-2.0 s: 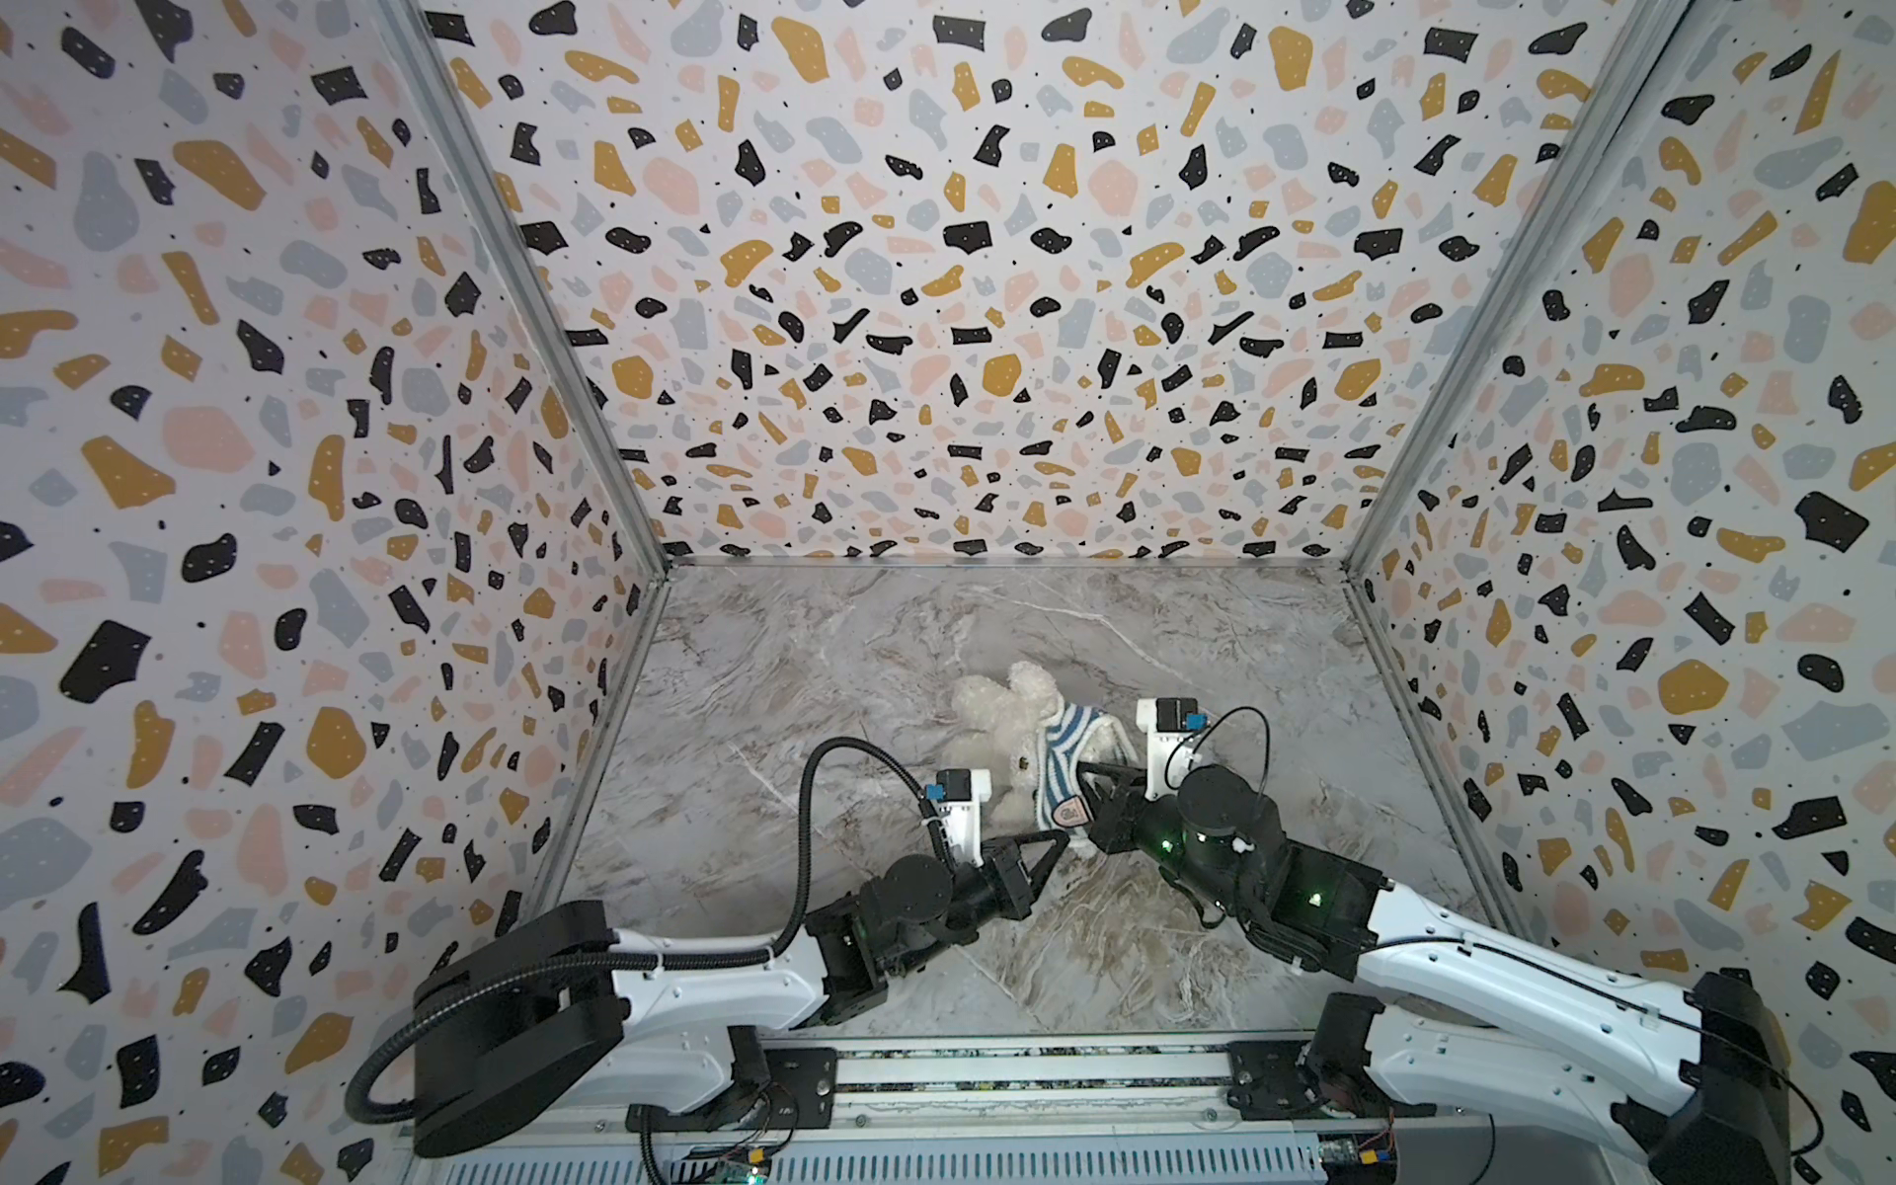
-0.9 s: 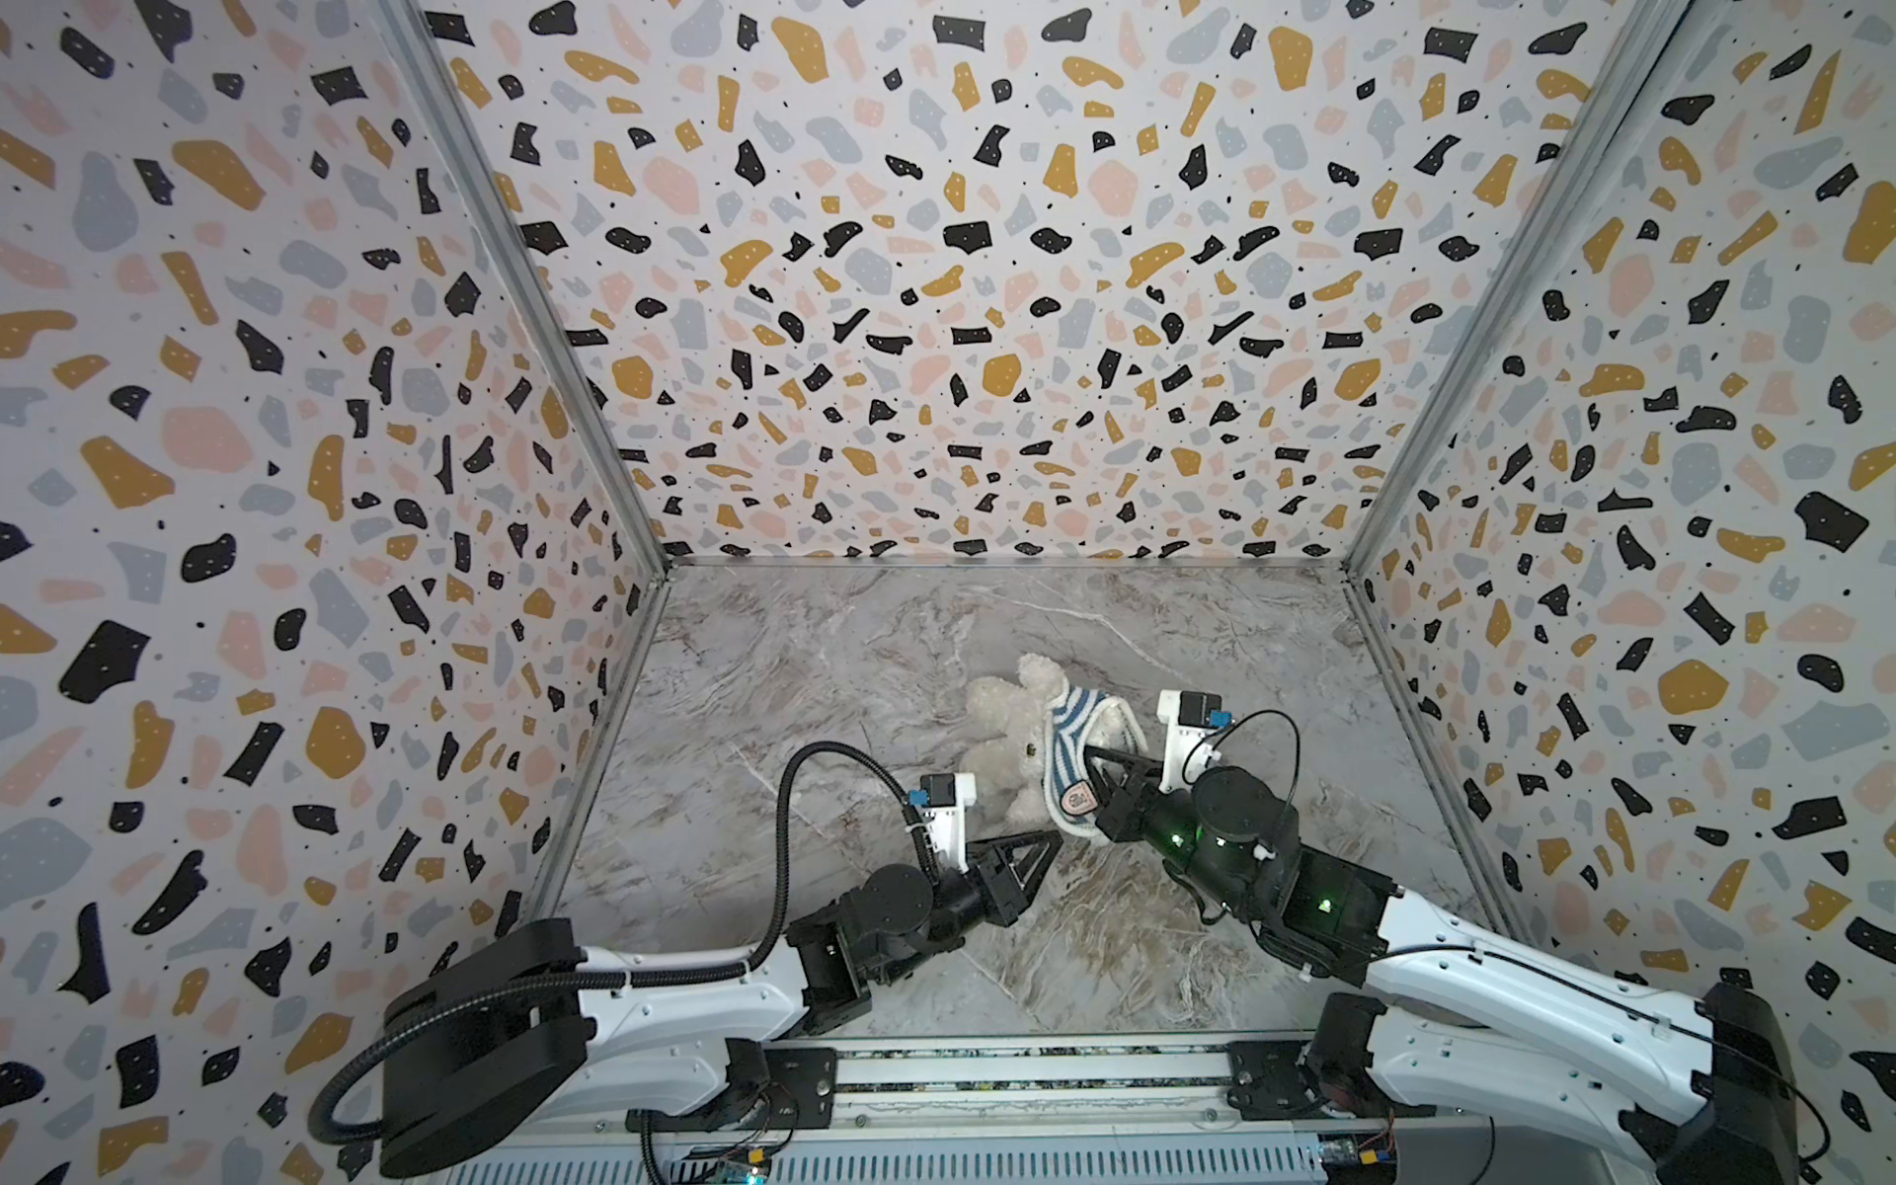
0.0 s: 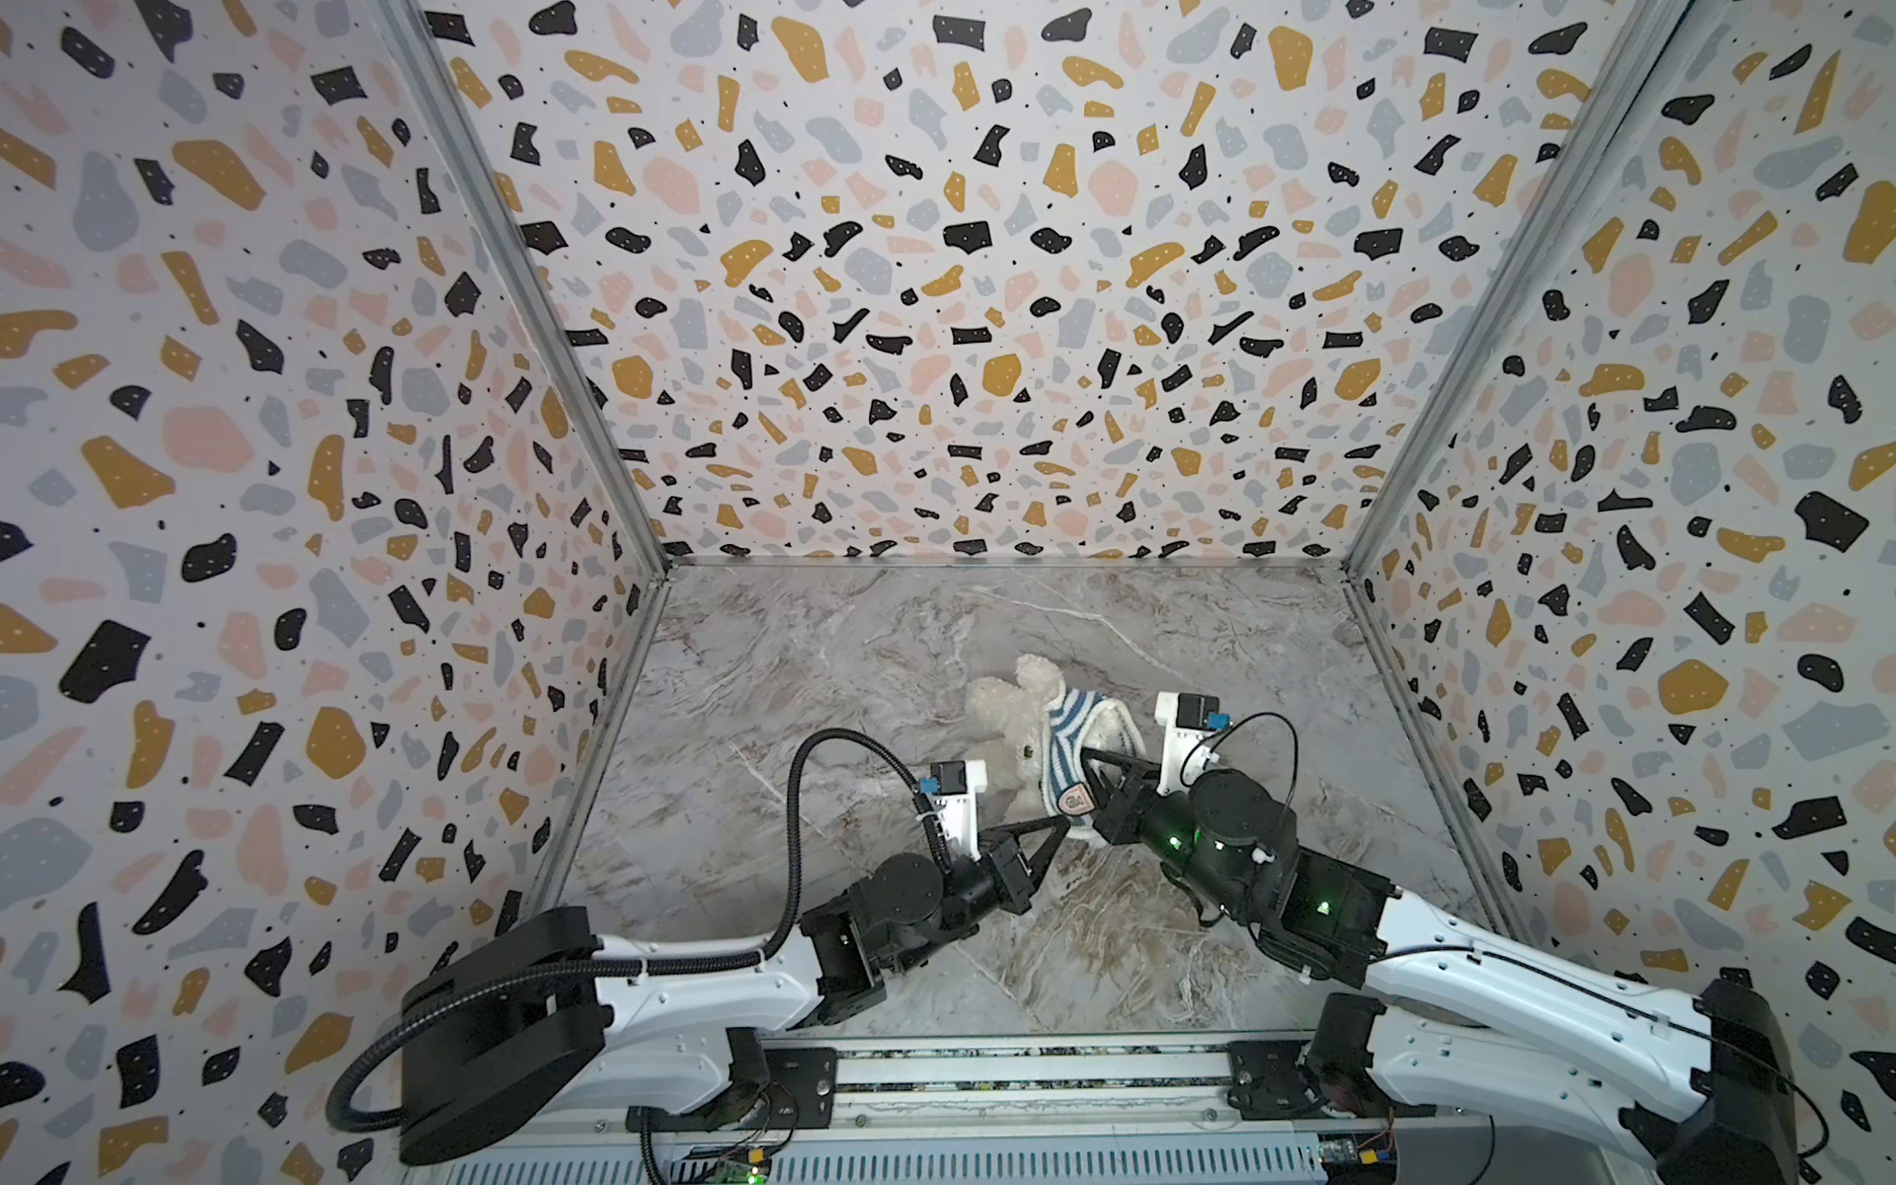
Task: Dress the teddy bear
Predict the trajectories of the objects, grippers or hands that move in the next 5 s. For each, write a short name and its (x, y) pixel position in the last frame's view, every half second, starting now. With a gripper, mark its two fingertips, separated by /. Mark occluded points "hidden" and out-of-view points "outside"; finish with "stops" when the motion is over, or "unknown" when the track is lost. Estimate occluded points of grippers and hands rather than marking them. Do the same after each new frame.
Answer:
white teddy bear: (1052, 744) (1037, 755) (1031, 764) (1033, 775) (1034, 776) (1034, 776) (1027, 771) (1016, 784) (1013, 788) (1016, 794) (1020, 802)
blue and white striped sweater: (1087, 755) (1072, 782) (1070, 797) (1066, 812) (1068, 811) (1069, 809) (1070, 790) (1058, 792) (1056, 794) (1064, 801) (1068, 811)
robot's left gripper: (1066, 823)/(1066, 823) (1053, 862)/(1053, 862) (1025, 854)/(1025, 854) (1008, 875)/(1008, 875) (1061, 893)/(1061, 893) (1028, 857)/(1028, 857) (1003, 850)/(1027, 861) (1004, 822)/(1031, 837) (1033, 813)/(1041, 818) (1037, 803)/(1058, 818) (1003, 804)/(1017, 810)
robot's right gripper: (1083, 750)/(1084, 750) (1079, 765)/(1081, 765) (1071, 790)/(1072, 790) (1079, 791)/(1080, 791) (1085, 786)/(1086, 786) (1080, 797)/(1082, 797) (1086, 776)/(1088, 775) (1068, 796)/(1069, 794) (1068, 798)/(1069, 796) (1076, 808)/(1077, 806) (1080, 815)/(1081, 812)

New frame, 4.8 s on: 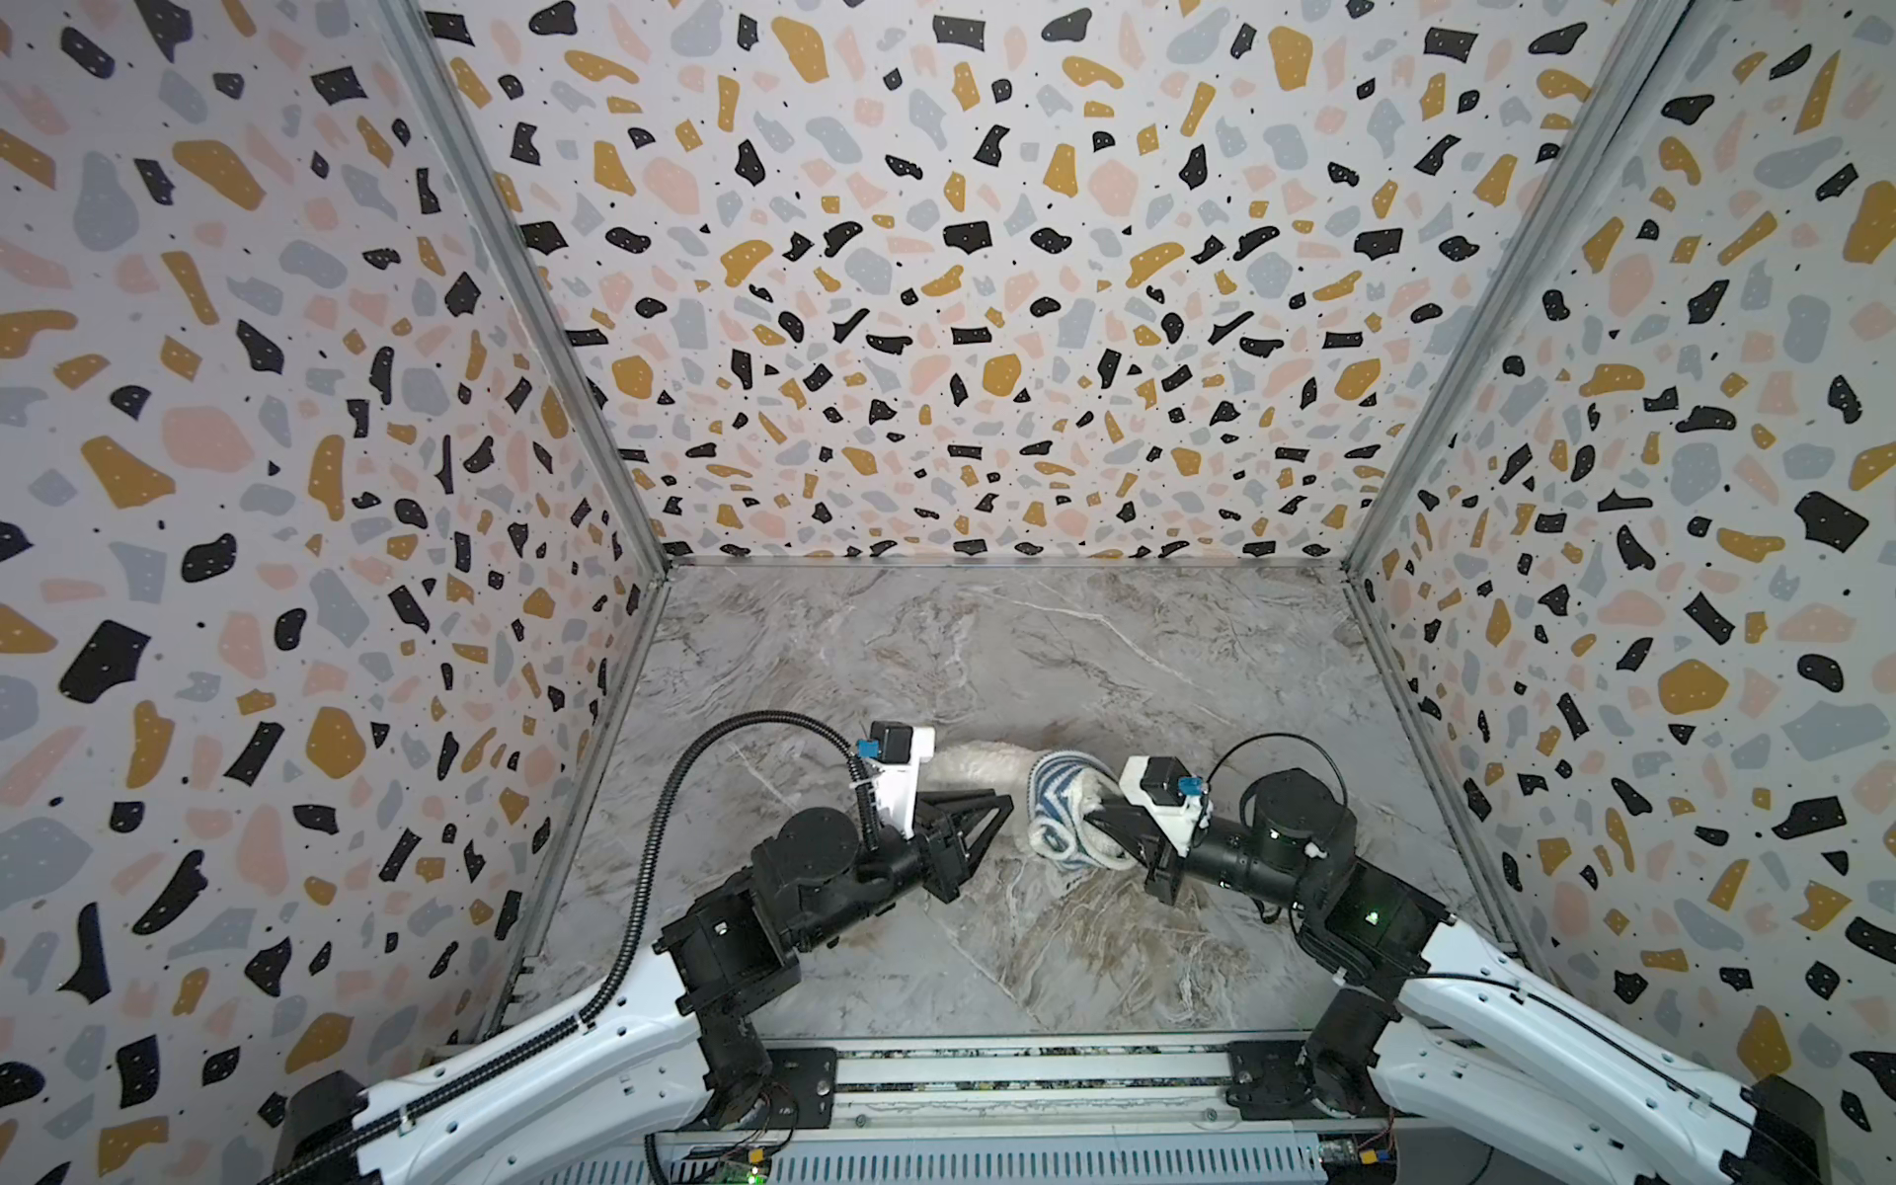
white teddy bear: (1019, 800) (1022, 806) (1022, 806) (1022, 806) (1020, 820) (1035, 826) (1019, 788) (1031, 771) stops
blue and white striped sweater: (1070, 809) (1066, 815) (1066, 815) (1061, 815) (1035, 826) (1042, 836) (1039, 799) (1050, 780) stops
robot's left gripper: (998, 797)/(1012, 803) (1015, 812)/(1032, 819) (1034, 813)/(1037, 814) (1006, 799)/(1006, 799) (970, 786)/(970, 786) (965, 812)/(965, 812) (952, 800)/(972, 804) (1003, 837)/(1027, 846) (1038, 835)/(1058, 840) (1067, 836)/(1080, 839) (1065, 840)/(1065, 840)
robot's right gripper: (1081, 812)/(1082, 810) (1078, 818)/(1079, 816) (1078, 818)/(1079, 815) (1083, 816)/(1084, 813) (1065, 851)/(1066, 848) (1079, 848)/(1080, 845) (1071, 790)/(1073, 788) (1080, 762)/(1082, 761) stops

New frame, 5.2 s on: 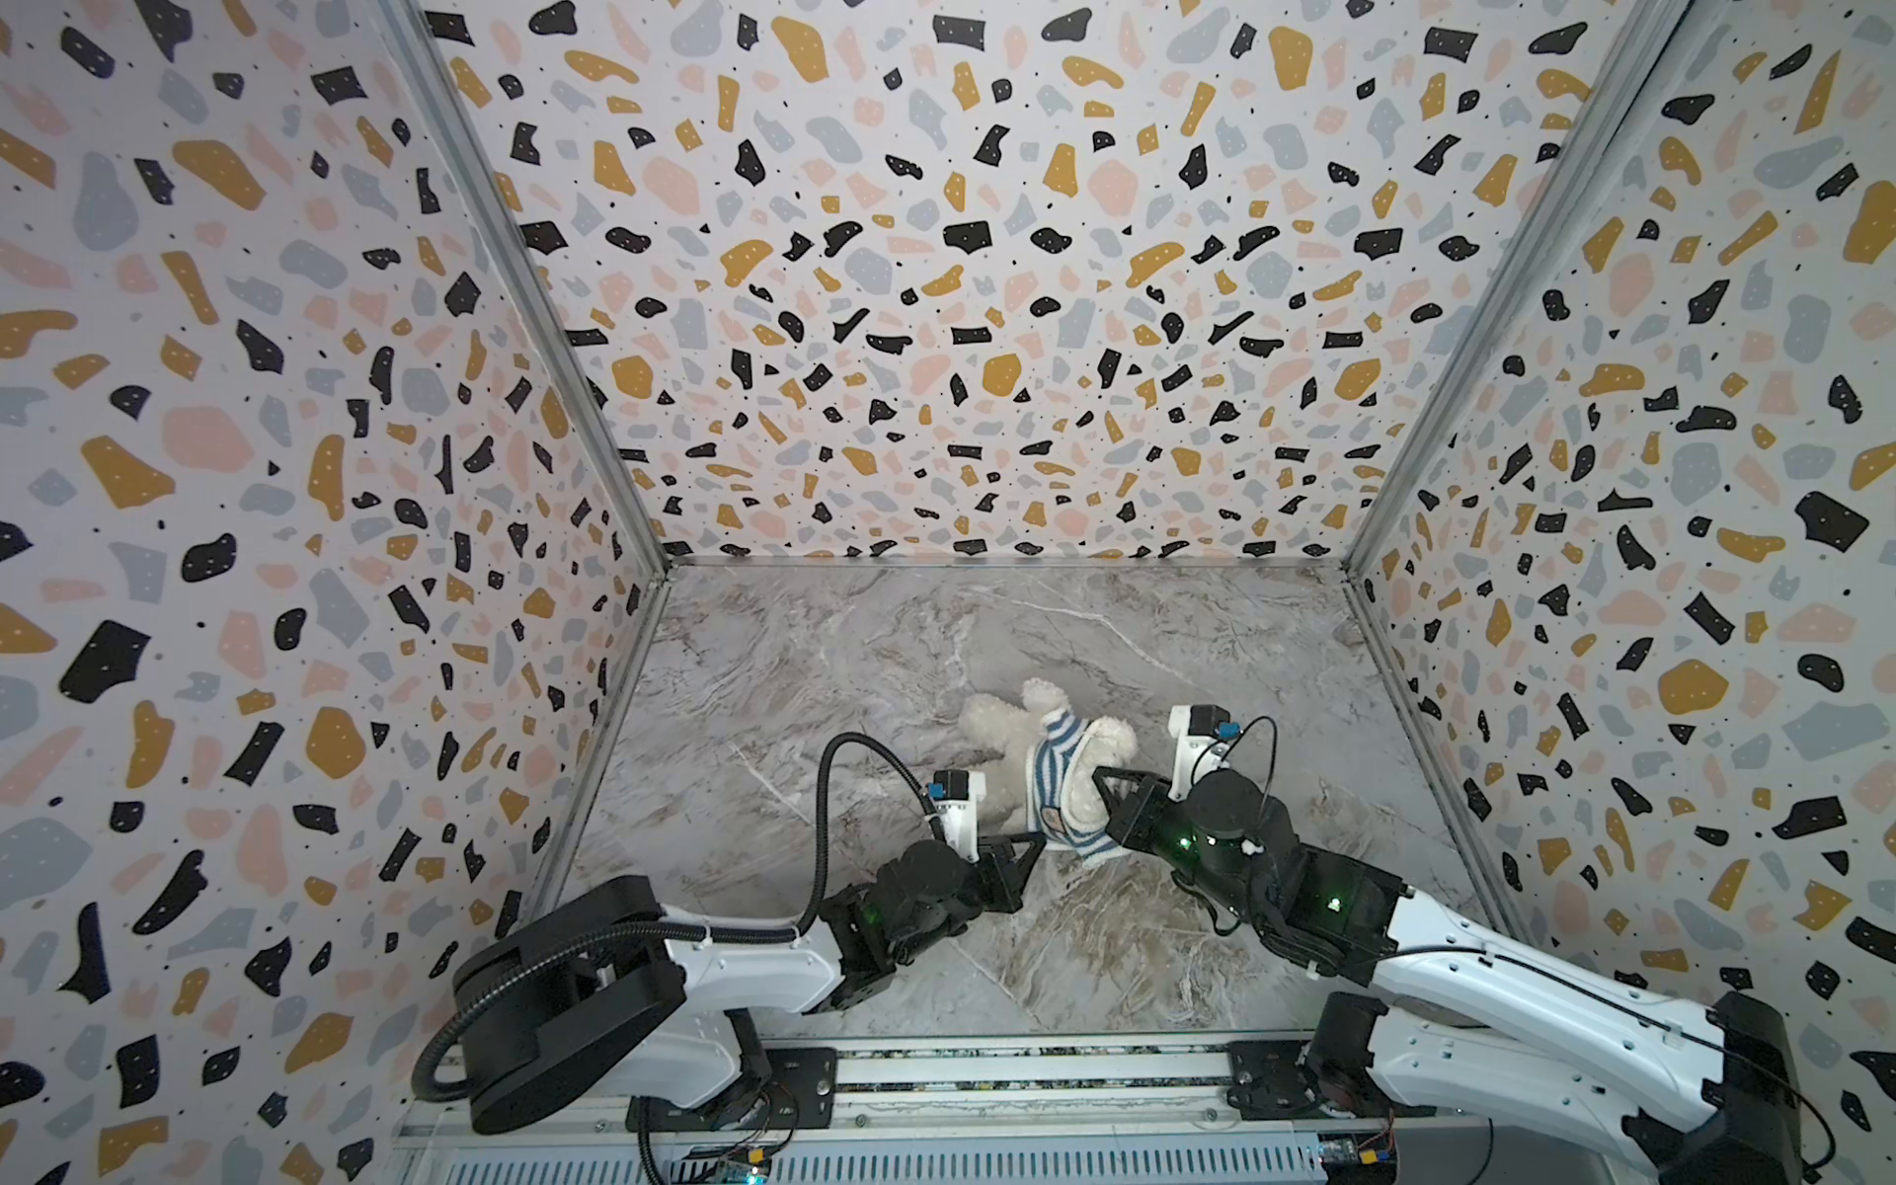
white teddy bear: (1046, 761) (1049, 758) (1055, 764) (1028, 762) (1015, 774) (1010, 781) (997, 789) (1007, 798) (1016, 808) (1008, 776) (1024, 763)
blue and white striped sweater: (1063, 785) (1055, 788) (1058, 791) (1038, 781) (1031, 783) (1033, 792) (1028, 809) (1029, 810) (1027, 813) (1016, 800) (1030, 772)
robot's left gripper: (1040, 837)/(1040, 837) (1004, 825)/(1004, 825) (1044, 833)/(1044, 833) (1010, 853)/(1036, 864) (982, 795)/(1015, 808) (998, 800)/(998, 800) (954, 774)/(954, 774) (980, 769)/(980, 769) (985, 775)/(985, 775) (934, 746)/(974, 753) (963, 807)/(1000, 815)
robot's right gripper: (1098, 769)/(1099, 770) (1099, 777)/(1100, 778) (1095, 774)/(1097, 775) (1076, 774)/(1077, 773) (1065, 792)/(1066, 790) (1061, 805)/(1062, 803) (1033, 862)/(1034, 859) (1015, 882)/(1016, 879) (1012, 877)/(1013, 874) (1031, 770)/(1032, 768) (1040, 710)/(1042, 709)

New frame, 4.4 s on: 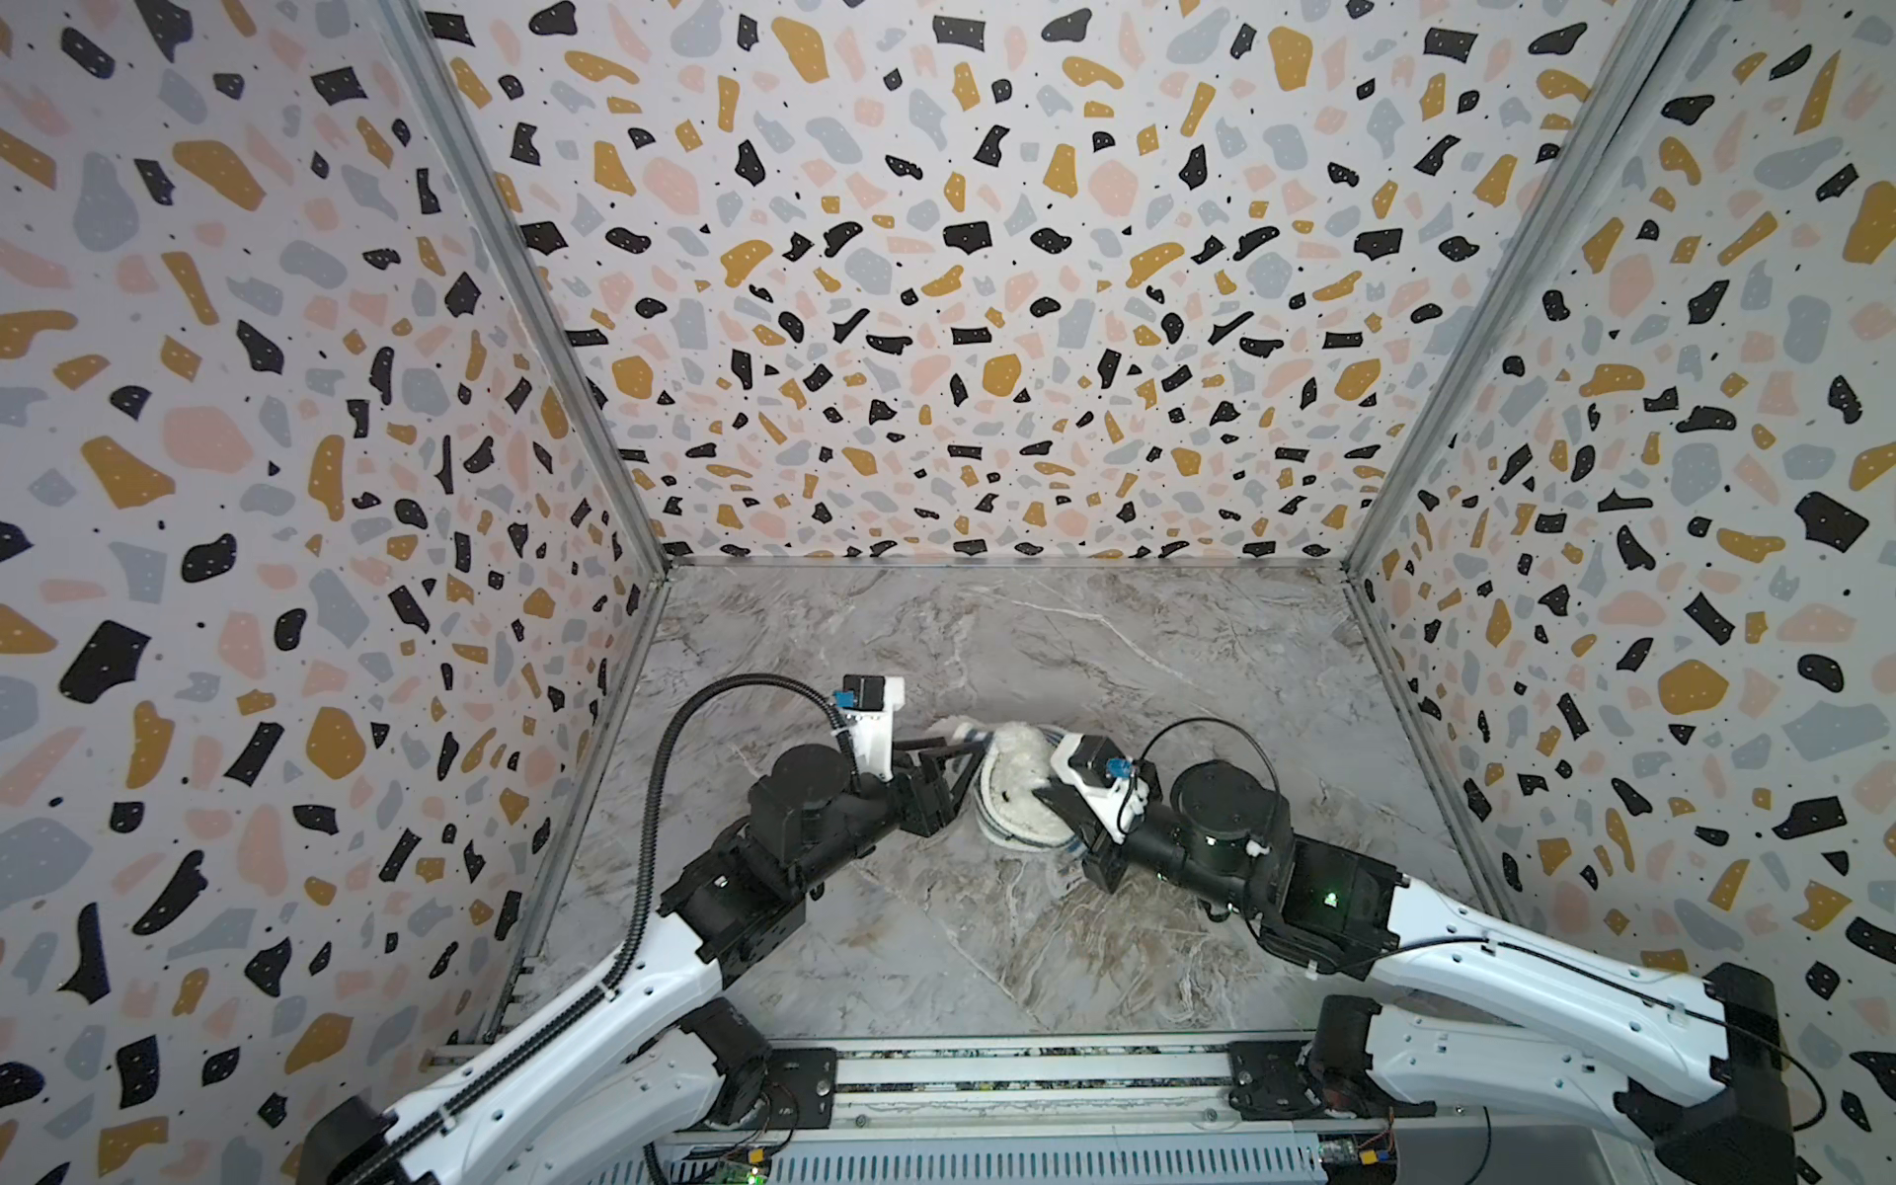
white teddy bear: (1004, 779) (1020, 766) (1036, 752) stops
blue and white striped sweater: (1013, 806) (1027, 777) (1040, 749) (1046, 738) (1048, 740) (1049, 744) (1047, 754) stops
robot's left gripper: (948, 742)/(982, 749) (945, 798)/(983, 806) (1014, 809)/(1037, 810) (1042, 815)/(1061, 812) (1056, 804)/(1067, 801) (1056, 809)/(1056, 809) (1043, 843)/(1043, 843) (1015, 843)/(1015, 843) (985, 830)/(985, 830) stops
robot's right gripper: (1030, 787)/(1032, 785) (1036, 716)/(1038, 715) (1067, 717)/(1068, 717) (1078, 716)/(1079, 717) (1081, 720)/(1083, 721) (1085, 719)/(1086, 720) (1085, 732)/(1086, 733) (1082, 748)/(1083, 748) (1096, 757)/(1098, 757) (1114, 750)/(1115, 751) (1106, 744)/(1107, 745)

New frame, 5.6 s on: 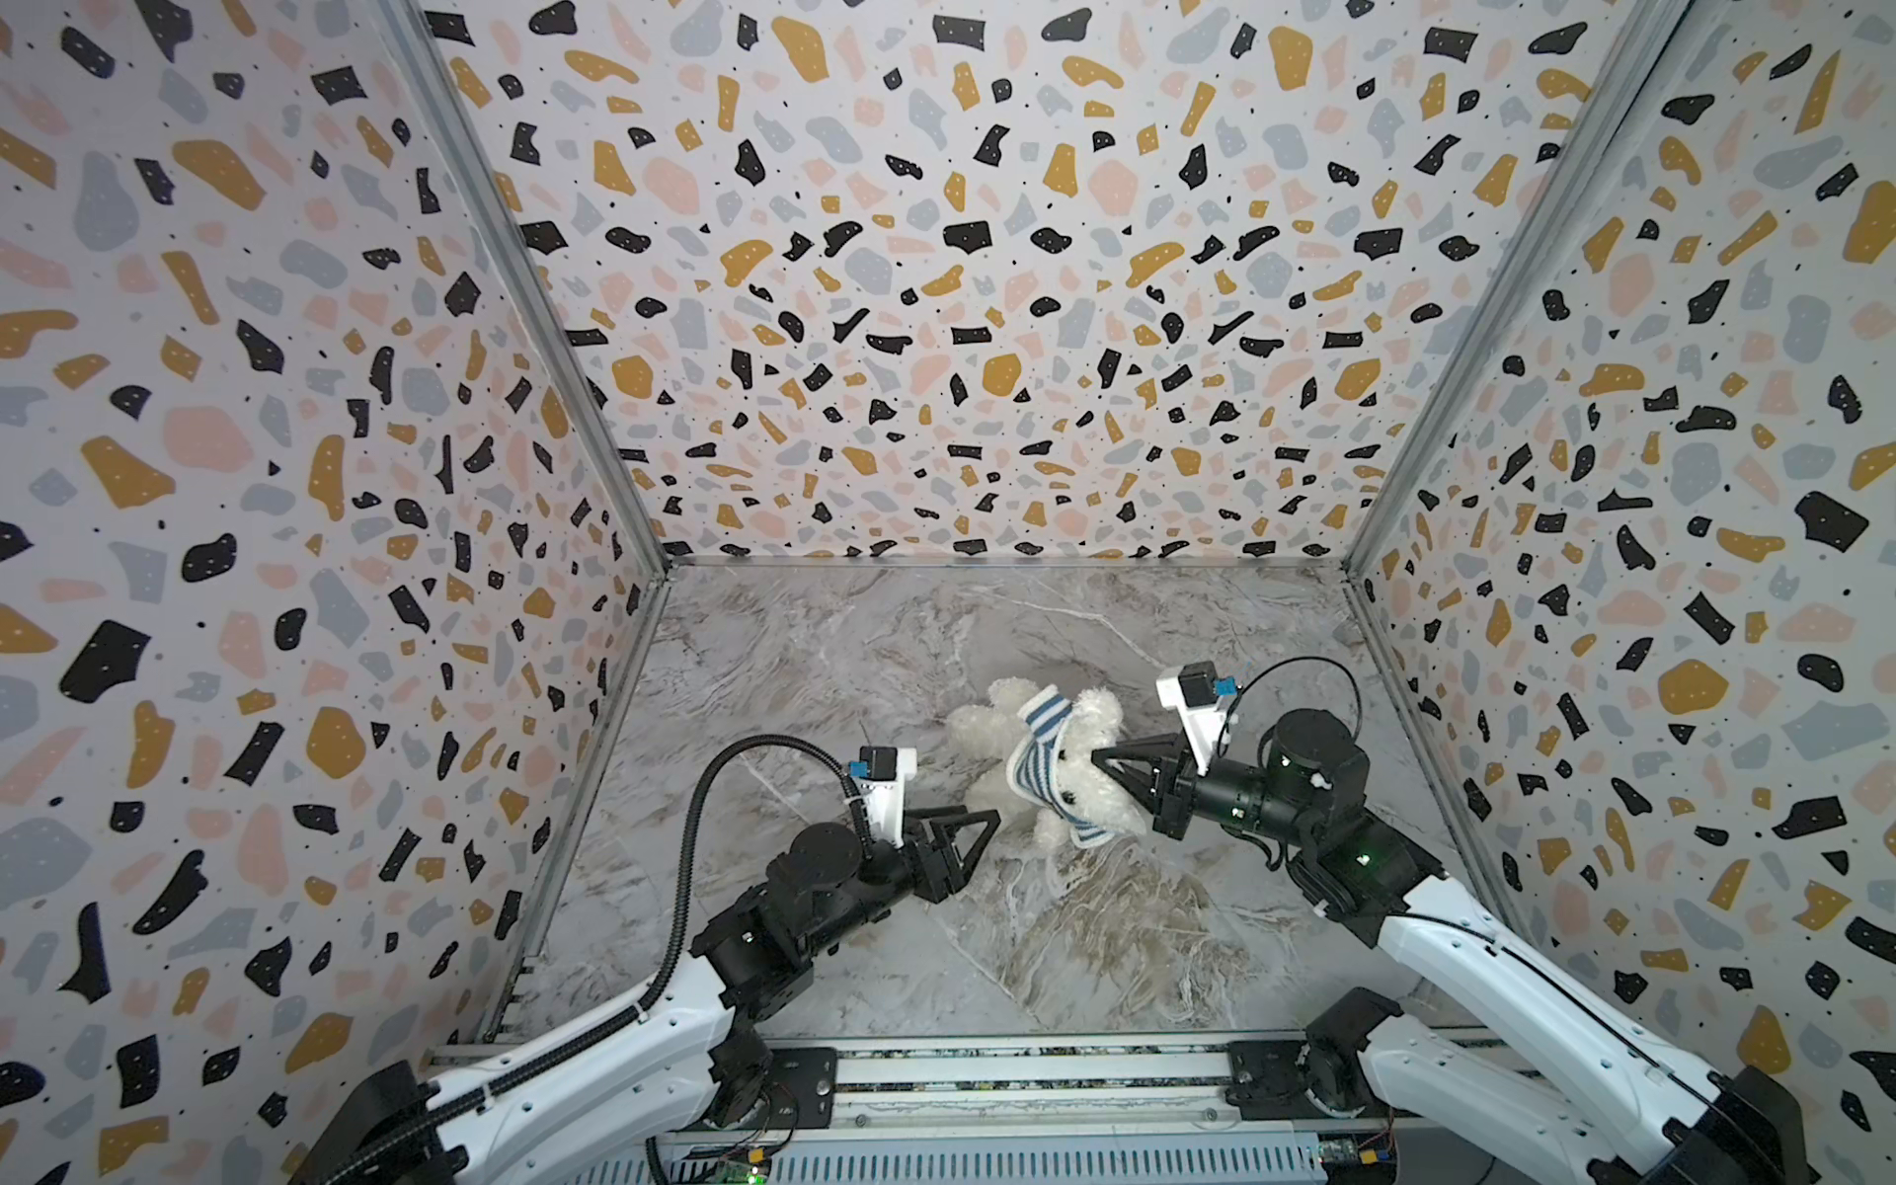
white teddy bear: (1046, 764) (1031, 788) (1031, 791) (1013, 813) (1011, 818) (1012, 818) (1008, 818) (1010, 822) (1007, 824) (1002, 806) (992, 803)
blue and white striped sweater: (1049, 764) (1028, 791) (1022, 794) (995, 804) (993, 809) (996, 808) (1000, 804) (1004, 803) stops
robot's left gripper: (968, 811)/(997, 818) (993, 810)/(1008, 815) (990, 808)/(990, 808) (952, 817)/(952, 817) (948, 825)/(966, 828) (920, 803)/(965, 814) (923, 812)/(967, 822) (913, 782)/(955, 785) (949, 801)/(956, 801) stops
robot's right gripper: (1094, 757)/(1095, 756) (1084, 783)/(1085, 781) (1079, 793)/(1079, 791) (1073, 834)/(1073, 831) (1067, 830)/(1067, 828) (1059, 842)/(1060, 839) (1063, 837)/(1063, 834) (1060, 847)/(1060, 844) (1053, 844)/(1054, 841) (1041, 849)/(1050, 804) (1037, 830)/(1060, 775)

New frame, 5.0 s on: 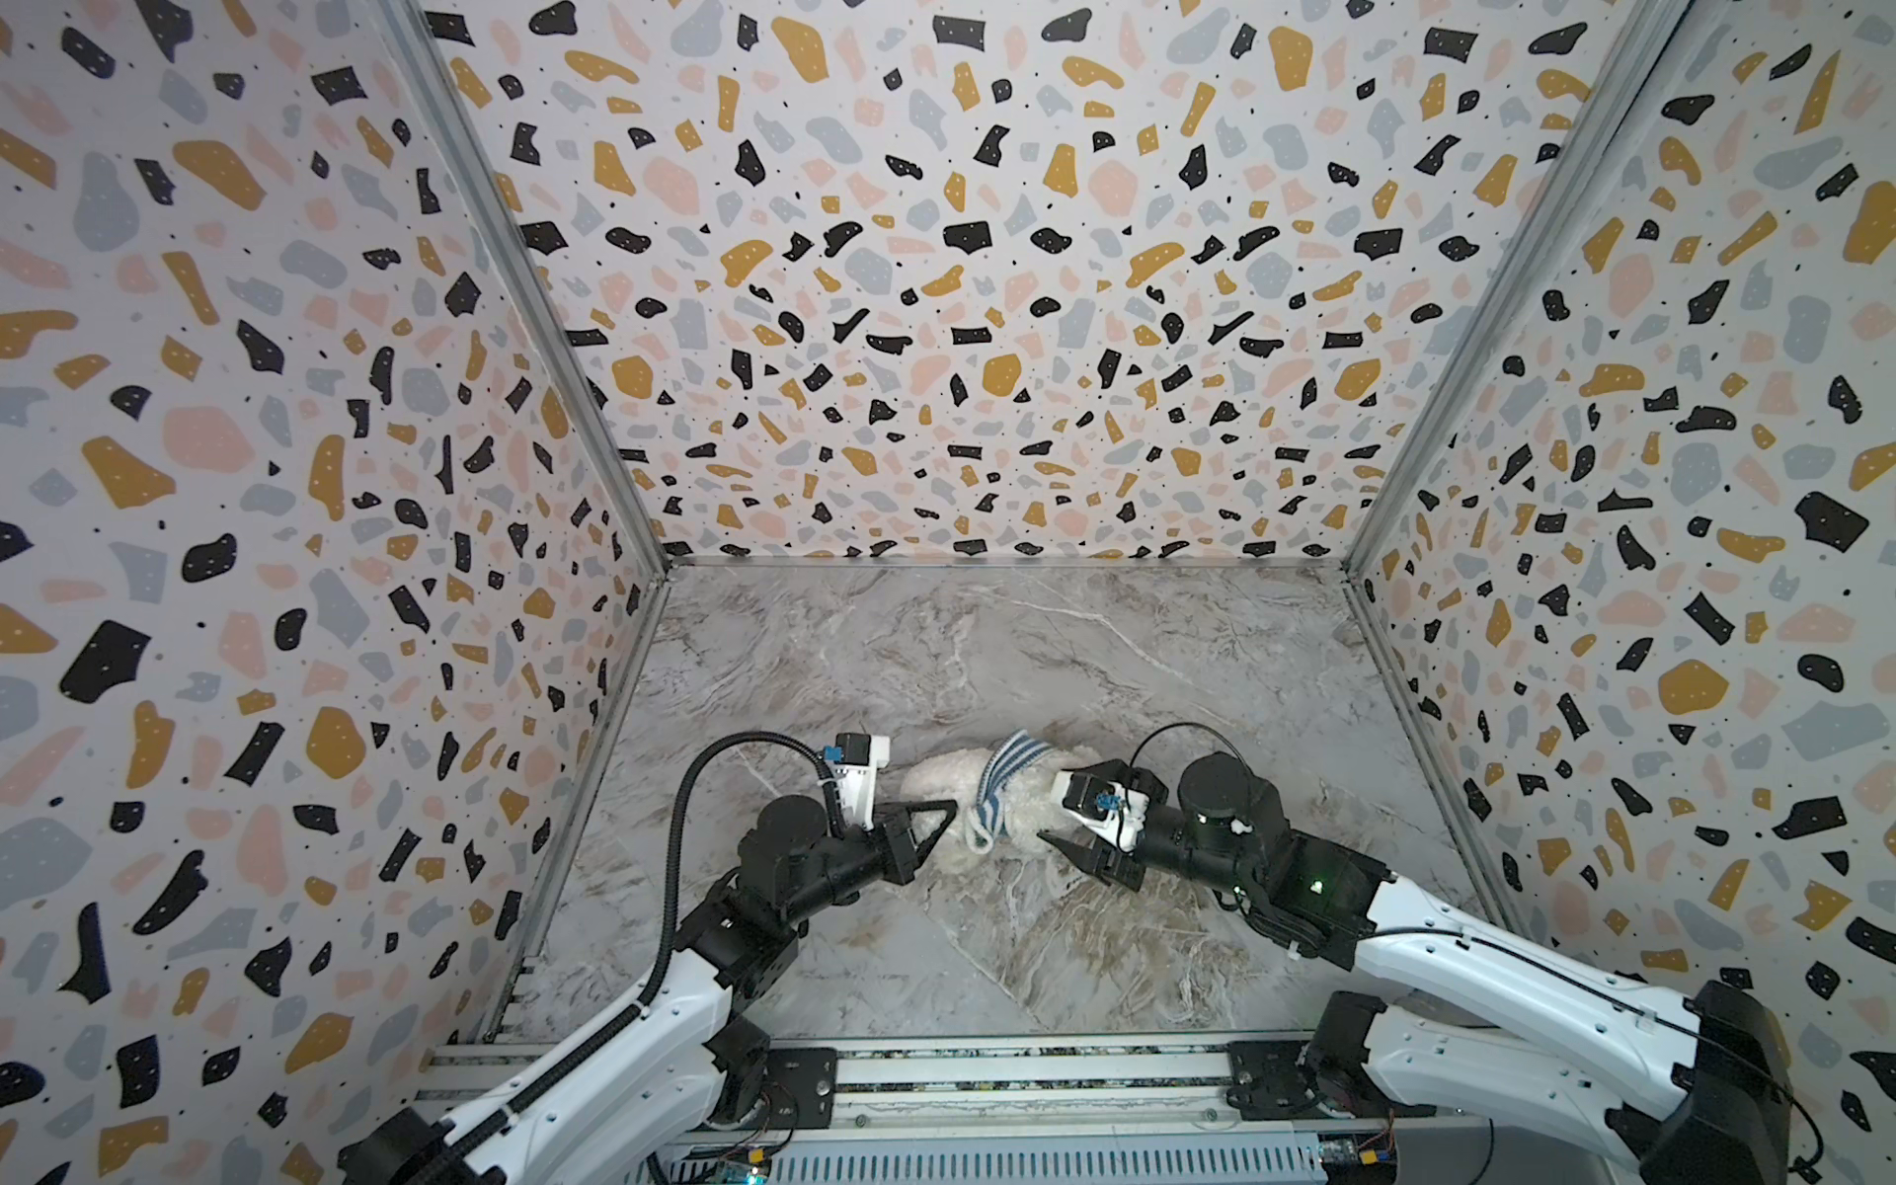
white teddy bear: (992, 803) (984, 815) (978, 819) (972, 824) (966, 832) (957, 847) (960, 847) (960, 847) (972, 847) (981, 840) (990, 834)
robot's left gripper: (955, 808)/(956, 808) (956, 813)/(957, 813) (956, 813)/(957, 813) (953, 812)/(954, 812) (915, 804)/(941, 808) (948, 781)/(972, 787) (986, 802)/(1005, 807) (996, 807)/(996, 807) (966, 799)/(966, 799) (950, 805)/(950, 805) (987, 818)/(987, 818)
robot's right gripper: (1037, 830)/(1060, 775) (1034, 835)/(1057, 780) (1020, 889)/(1038, 837) (1048, 844)/(1053, 835) (1054, 823)/(1054, 822) (1040, 827)/(1041, 826) (1036, 832)/(1036, 831) (1035, 835)/(1036, 834) (1059, 814)/(1059, 813) (1100, 777)/(1101, 777) (1097, 763)/(1098, 762)

